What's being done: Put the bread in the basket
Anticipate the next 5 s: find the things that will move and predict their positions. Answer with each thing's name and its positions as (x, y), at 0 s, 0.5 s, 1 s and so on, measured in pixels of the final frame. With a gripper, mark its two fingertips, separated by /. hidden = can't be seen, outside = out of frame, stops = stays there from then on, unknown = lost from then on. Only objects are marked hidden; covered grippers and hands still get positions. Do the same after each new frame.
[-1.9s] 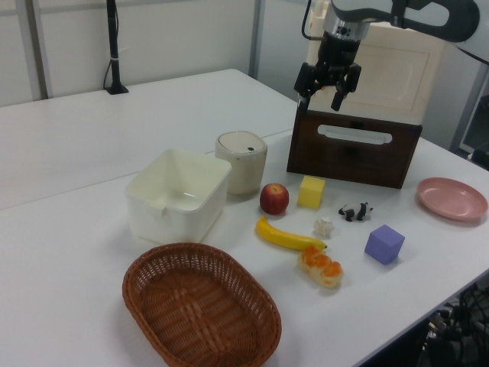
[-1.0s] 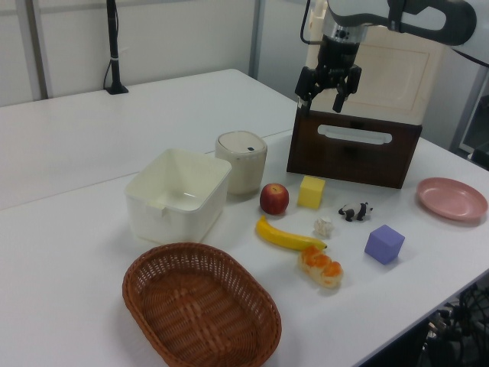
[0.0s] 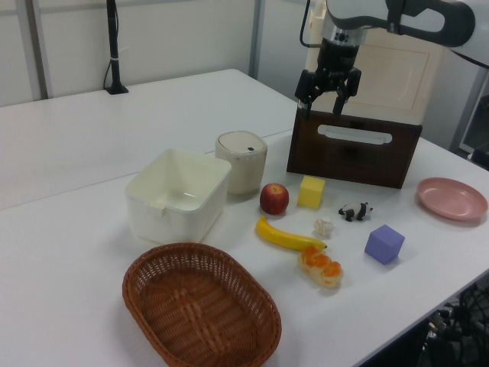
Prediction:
gripper: (336, 114)/(306, 118) (336, 114)/(305, 118) (336, 115)/(306, 119) (324, 145)/(295, 152) (335, 183)/(307, 194) (340, 208)/(311, 218) (337, 226)/(308, 237) (337, 241)/(309, 253) (334, 247)/(307, 260) (338, 251)/(312, 265) (330, 260)/(317, 267)

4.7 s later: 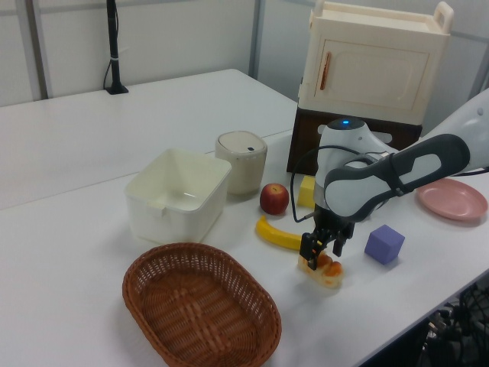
orange-topped bread roll: (320, 267) (323, 261) (313, 237) (297, 215) (271, 211) (245, 247) (223, 285) (208, 305) (198, 316) (195, 320) (195, 320)
gripper: (336, 254)/(313, 268) (326, 262)/(321, 265) (315, 241)/(311, 243) (303, 201)/(299, 202) (270, 206)/(266, 208) (245, 237)/(241, 240) (220, 281)/(216, 284) (211, 290)/(206, 295) (221, 275)/(193, 299) (248, 211)/(214, 229) (306, 139)/(270, 149)

